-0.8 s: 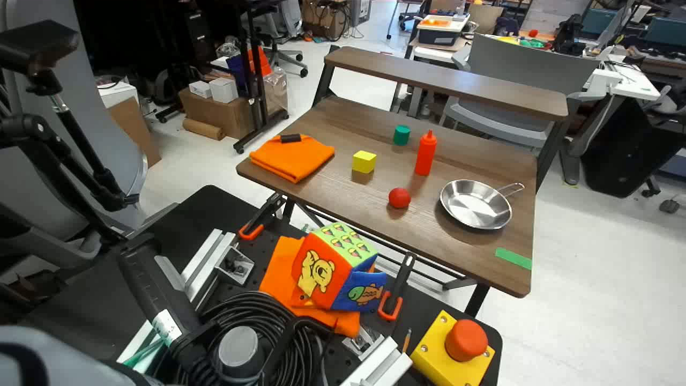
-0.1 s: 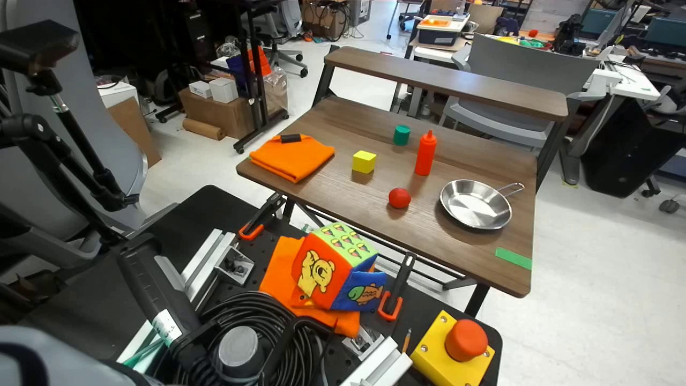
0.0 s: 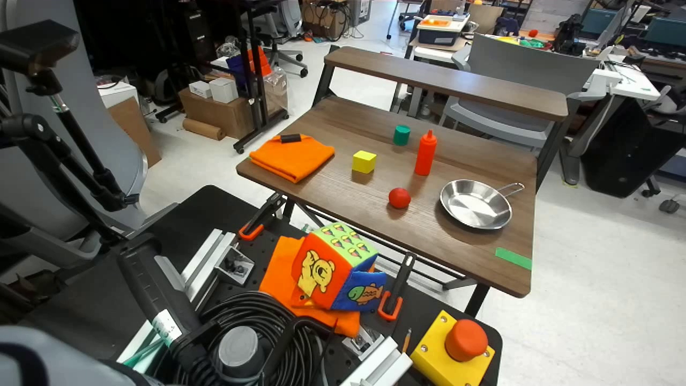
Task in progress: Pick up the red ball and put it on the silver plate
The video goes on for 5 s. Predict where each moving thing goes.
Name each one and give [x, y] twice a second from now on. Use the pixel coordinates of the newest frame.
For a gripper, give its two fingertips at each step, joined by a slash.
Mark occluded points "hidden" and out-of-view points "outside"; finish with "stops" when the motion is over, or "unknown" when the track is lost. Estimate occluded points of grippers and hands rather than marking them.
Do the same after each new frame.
red ball: [399, 197] [399, 197] [399, 197] [399, 197] [399, 197] [399, 197] [399, 197] [394, 194] [420, 193] [453, 194] [486, 194]
gripper: outside outside [438, 75]/[379, 66] [430, 138]/[385, 121] [419, 173]/[380, 154] [418, 190]/[381, 172] [418, 203]/[384, 185] [405, 203]/[385, 192] [434, 199]/[417, 189] [476, 205]/[458, 193] [496, 206]/[478, 193]

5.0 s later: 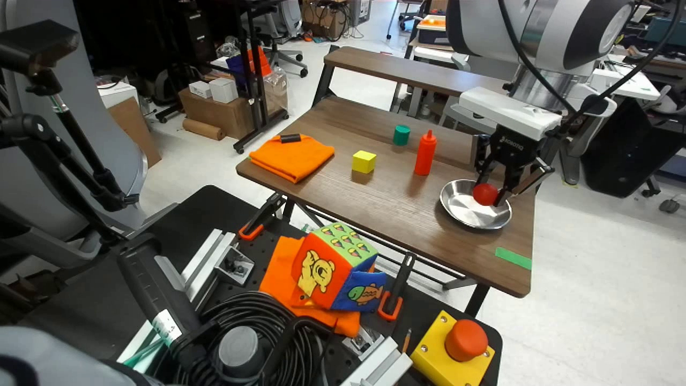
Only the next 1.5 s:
gripper: [496, 206]/[478, 193] [489, 213]/[471, 202] [489, 209]/[465, 195] [505, 196]/[465, 176]

